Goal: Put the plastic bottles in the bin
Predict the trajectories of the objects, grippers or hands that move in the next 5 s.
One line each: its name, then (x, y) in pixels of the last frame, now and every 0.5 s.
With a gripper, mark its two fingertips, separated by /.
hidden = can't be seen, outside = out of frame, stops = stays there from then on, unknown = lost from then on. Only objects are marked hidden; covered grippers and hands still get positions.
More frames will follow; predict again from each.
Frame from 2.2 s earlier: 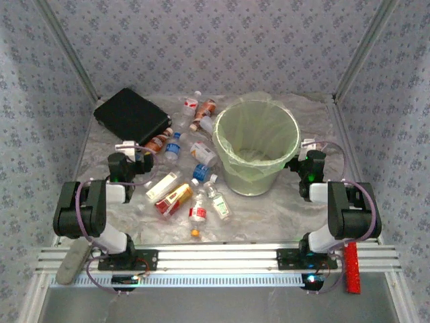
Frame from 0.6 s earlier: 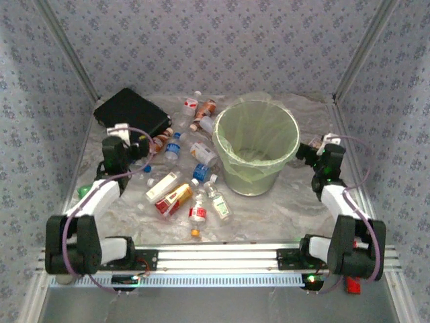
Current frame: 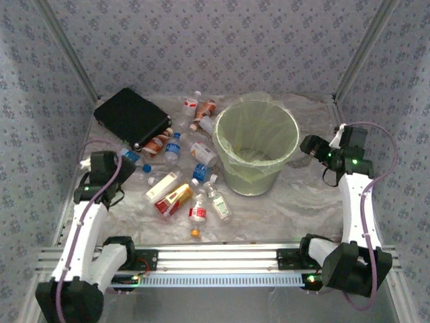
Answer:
green plastic bottle: hidden (99, 186) (99, 183) (94, 178) (123, 134) (163, 118) (202, 111) (213, 104) (240, 108) (257, 133) (254, 152)
robot's left gripper: (107, 183)/(125, 165) (102, 194)/(106, 172) (107, 190)/(108, 173) (105, 186)/(107, 173) (119, 142)/(128, 132) (186, 125)/(194, 123) (207, 120)/(213, 121) (205, 120)/(215, 122) (168, 142)/(186, 143) (152, 171)/(173, 172) (151, 179)/(173, 179)
robot's right gripper: (306, 144)/(327, 157) (299, 143)/(320, 153) (297, 137)/(317, 148) (309, 129)/(332, 140) (274, 100)/(296, 103) (202, 105)/(217, 103) (193, 103)/(204, 104) (197, 99)/(204, 99) (236, 97)/(247, 95) (246, 136)/(257, 131) (244, 155)/(255, 150)

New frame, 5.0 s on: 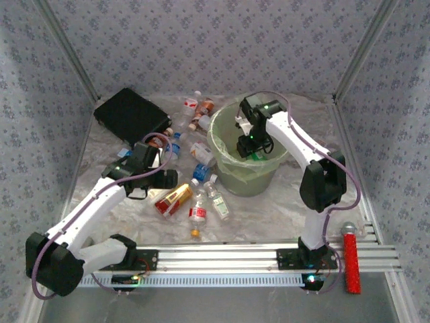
amber bottle with red label: (175, 199) (175, 199) (175, 199) (175, 199) (175, 196) (176, 183) (182, 143) (194, 115) (201, 112) (223, 113) (244, 113)
robot's left gripper: (151, 179)/(173, 179) (151, 181)/(173, 181) (151, 184)/(175, 185) (159, 198)/(181, 202) (163, 203)/(179, 206) (165, 192)/(180, 195) (171, 153)/(186, 155) (188, 127)/(201, 130) (191, 125)/(203, 127) (178, 136)/(200, 139) (149, 169)/(174, 165)
robot's right gripper: (244, 154)/(255, 150) (241, 159)/(255, 153) (240, 156)/(256, 150) (247, 136)/(265, 130) (249, 134)/(267, 129) (251, 132)/(269, 127) (225, 115)/(244, 108) (190, 119)/(209, 112) (190, 114)/(201, 111) (193, 105)/(204, 101) (240, 94)/(252, 92)

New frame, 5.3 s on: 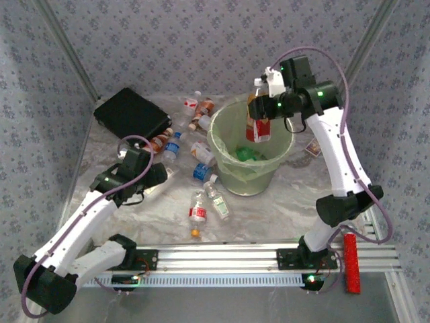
amber bottle with red label: (259, 113) (250, 139) (248, 150) (246, 155) (244, 158) stops
clear bottle with cream label: (157, 184) (157, 184) (157, 184) (157, 184) (157, 184) (157, 184) (157, 184) (164, 175) (174, 161) (185, 146) (193, 138)
robot's left gripper: (137, 181)/(160, 172) (137, 184)/(159, 173) (140, 192)/(160, 178) (134, 193)/(158, 183) (137, 185)/(162, 186) (142, 188)/(165, 191) (150, 192)/(168, 194) (160, 187)/(173, 189) (158, 171)/(171, 172) (178, 148)/(189, 151) (193, 141)/(203, 145)
robot's right gripper: (252, 111)/(265, 110) (242, 144)/(253, 142) (240, 157)/(250, 155) (237, 158)/(252, 155) (242, 146)/(259, 142) (253, 134)/(271, 130) (255, 130)/(274, 126) (257, 128)/(276, 124) (245, 121)/(264, 115) (193, 121)/(211, 112) (185, 118)/(201, 112)

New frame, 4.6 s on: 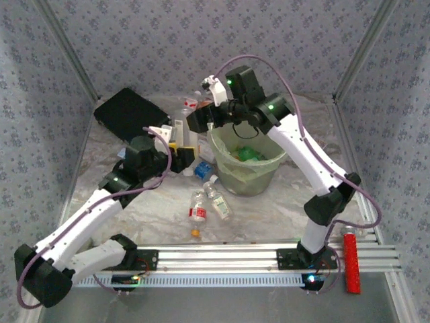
clear bottle with cream label: (187, 143) (195, 137) (209, 127) (229, 114) (249, 102) (251, 126) (251, 146) (248, 149) (245, 152) stops
red-label bottle with orange cap: (198, 212) (198, 212) (198, 212) (198, 212) (198, 212) (198, 212) (197, 212) (196, 212) (194, 212) (190, 199) (183, 177)
robot's left gripper: (183, 147)/(194, 149) (195, 140)/(205, 144) (191, 140)/(207, 146) (179, 162)/(198, 168) (176, 188)/(194, 188) (180, 200)/(198, 200) (181, 208)/(200, 207) (183, 211)/(202, 211) (183, 218)/(202, 217) (183, 219)/(197, 219) (182, 196)/(196, 196)
robot's right gripper: (188, 122)/(206, 114) (187, 117)/(201, 112) (190, 116)/(200, 112) (195, 94)/(206, 89) (241, 83)/(254, 79) (245, 128)/(258, 124) (241, 142)/(252, 139) (237, 143)/(254, 139) (240, 131)/(258, 125) (249, 122)/(268, 116) (245, 123)/(262, 117)

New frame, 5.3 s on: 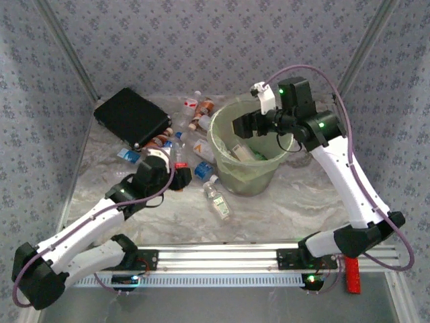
red-label bottle with orange cap: (179, 165) (193, 134) (201, 126) (208, 123) (234, 120) (253, 124) (255, 141) (254, 148) (257, 148) stops
robot's left gripper: (176, 172)/(189, 172) (197, 137)/(206, 138) (207, 129)/(215, 131) (205, 129)/(219, 134) (187, 157)/(205, 158) (180, 178)/(200, 173) (188, 199)/(206, 189) (198, 209)/(217, 197) (204, 214)/(223, 203) (211, 216)/(231, 207) (210, 215)/(223, 208)
robot's right gripper: (233, 124)/(250, 117) (195, 126)/(211, 116) (196, 118)/(207, 113) (199, 114)/(208, 110) (223, 102)/(235, 97) (248, 118)/(260, 113) (247, 142)/(258, 136) (243, 149)/(259, 141) (241, 140)/(260, 131) (238, 128)/(258, 118) (237, 126)/(257, 117)

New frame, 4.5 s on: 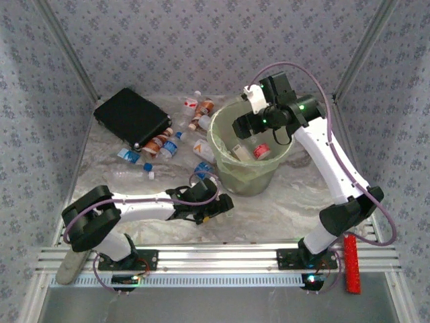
clear square bottle with white cap: (221, 199) (214, 198) (177, 171) (173, 148) (182, 140) (190, 132) (211, 127) (234, 123) (252, 125) (251, 147) (250, 153)
robot's left gripper: (211, 216)/(230, 207) (209, 214)/(223, 207) (179, 188)/(192, 181) (173, 160)/(185, 156) (191, 144)/(201, 143) (196, 141)/(205, 141) (190, 142)/(204, 141) (179, 162)/(196, 157) (171, 178)/(188, 168) (173, 183)/(190, 171) (181, 181)/(196, 167)
robot's right gripper: (238, 128)/(257, 118) (237, 126)/(257, 117) (241, 115)/(260, 107) (210, 113)/(227, 106) (187, 117)/(200, 113) (183, 119)/(189, 117) (190, 107)/(195, 106) (234, 84)/(242, 82) (244, 111)/(252, 110) (241, 140)/(248, 139) (238, 143)/(249, 142)

